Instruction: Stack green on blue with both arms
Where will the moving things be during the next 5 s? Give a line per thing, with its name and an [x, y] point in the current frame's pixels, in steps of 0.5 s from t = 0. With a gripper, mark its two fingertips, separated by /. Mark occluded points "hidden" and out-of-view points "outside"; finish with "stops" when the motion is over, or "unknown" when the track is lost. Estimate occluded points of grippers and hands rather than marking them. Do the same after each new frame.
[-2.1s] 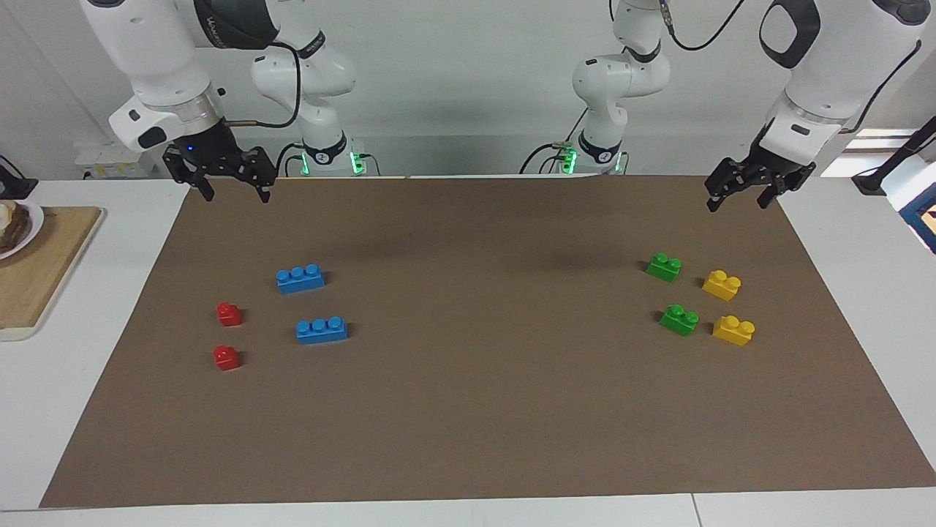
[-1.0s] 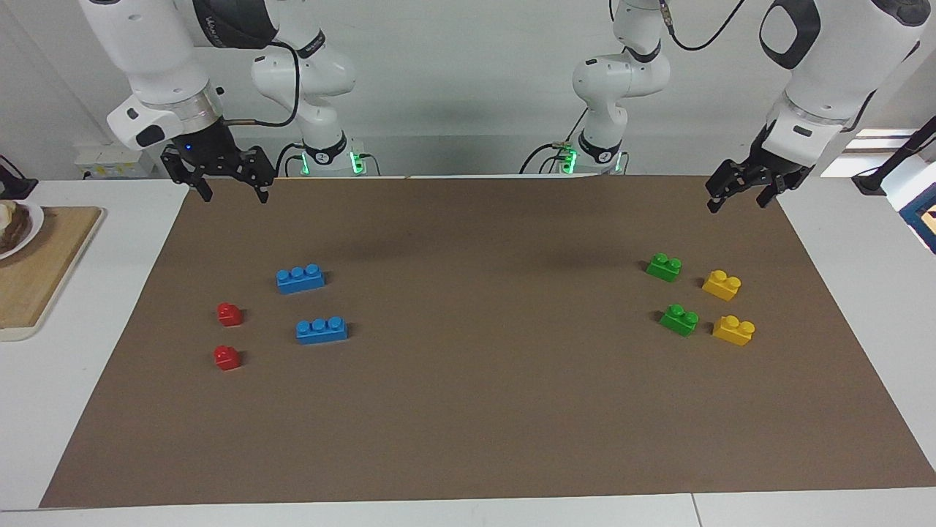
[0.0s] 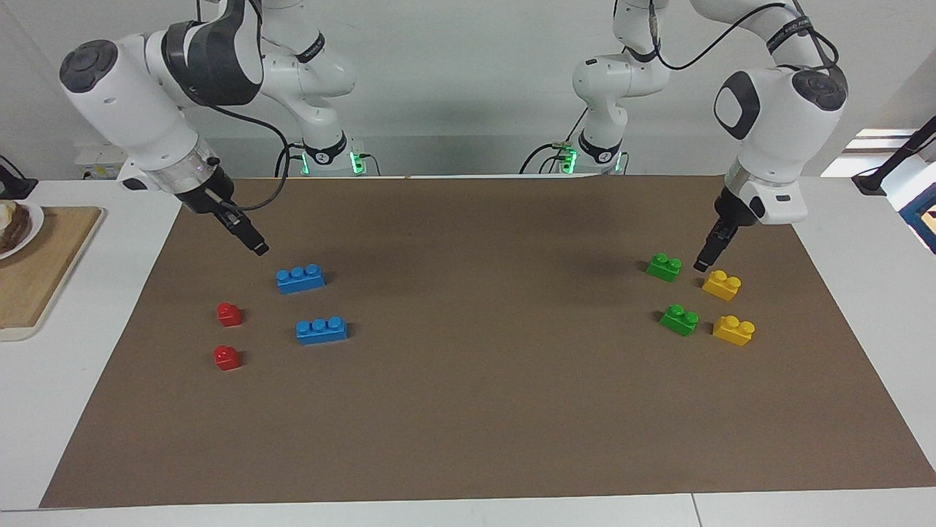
long blue brick: [322, 331] [322, 331] [322, 331] [322, 331] [322, 331] [322, 331] [324, 332] [341, 329] [404, 318] [488, 302] [510, 299]
green brick: [679, 319] [679, 319] [679, 319] [679, 319] [679, 319] [679, 319] [679, 320] [671, 315] [638, 298] [588, 284] [550, 274]
robot's left gripper: [699, 283]/[713, 255] [697, 317]/[704, 287] [689, 334]/[695, 304] [685, 338]/[690, 308] [688, 340]/[692, 309] [686, 339]/[689, 309] [687, 335]/[687, 323] [686, 332]/[686, 320] [649, 316]/[648, 301] [596, 298]/[594, 284] [566, 290]/[563, 276]
robot's right gripper: [249, 238]/[266, 264] [273, 281]/[276, 314] [295, 303]/[297, 339] [300, 307]/[301, 342] [306, 313]/[304, 348] [307, 317]/[304, 351] [312, 326]/[310, 347] [314, 333]/[314, 346] [392, 312]/[392, 327] [482, 296]/[483, 310] [496, 295]/[497, 307]

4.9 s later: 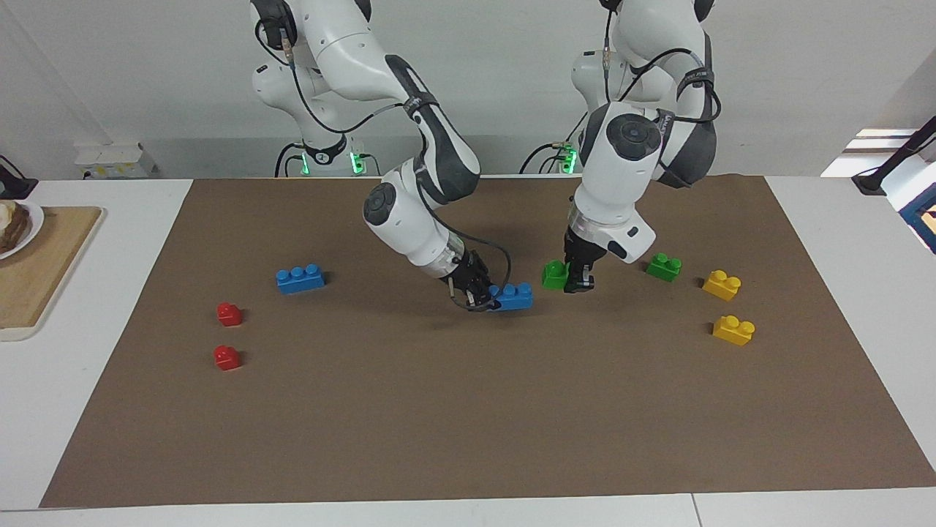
green brick: [557, 275] [529, 273] [525, 278] [526, 288] [521, 293] stops
robot's left gripper: [572, 292]/[570, 278] [540, 287]/[538, 274] [537, 295]/[534, 282] [539, 301]/[536, 288] [534, 306]/[531, 294] [527, 307]/[524, 295] [526, 311]/[523, 299] [536, 319]/[530, 290] [588, 318]/[584, 284] [633, 314]/[648, 283] [677, 292]/[713, 275]
robot's right gripper: [496, 293]/[497, 306] [493, 301]/[495, 313] [495, 303]/[496, 315] [495, 303]/[496, 316] [495, 303]/[496, 316] [495, 303]/[496, 316] [495, 304]/[496, 316] [491, 302]/[493, 322] [470, 308]/[469, 342] [380, 308]/[383, 341] [290, 292]/[315, 311]

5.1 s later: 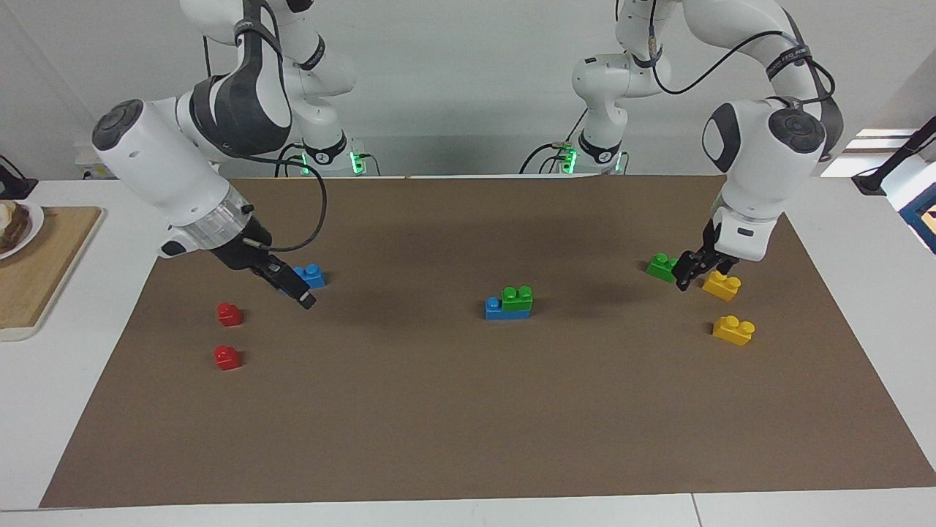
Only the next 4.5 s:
robot's left gripper: [684, 287]/[721, 272] [702, 247]/[748, 239] [705, 235]/[753, 229] [706, 235]/[752, 229] [705, 223]/[752, 216] [699, 210]/[744, 204] stops
robot's right gripper: [283, 286]/[311, 303] [253, 247]/[294, 256] [232, 238]/[275, 246] [235, 238]/[277, 245] [219, 238]/[265, 246] [204, 229]/[252, 236] stops

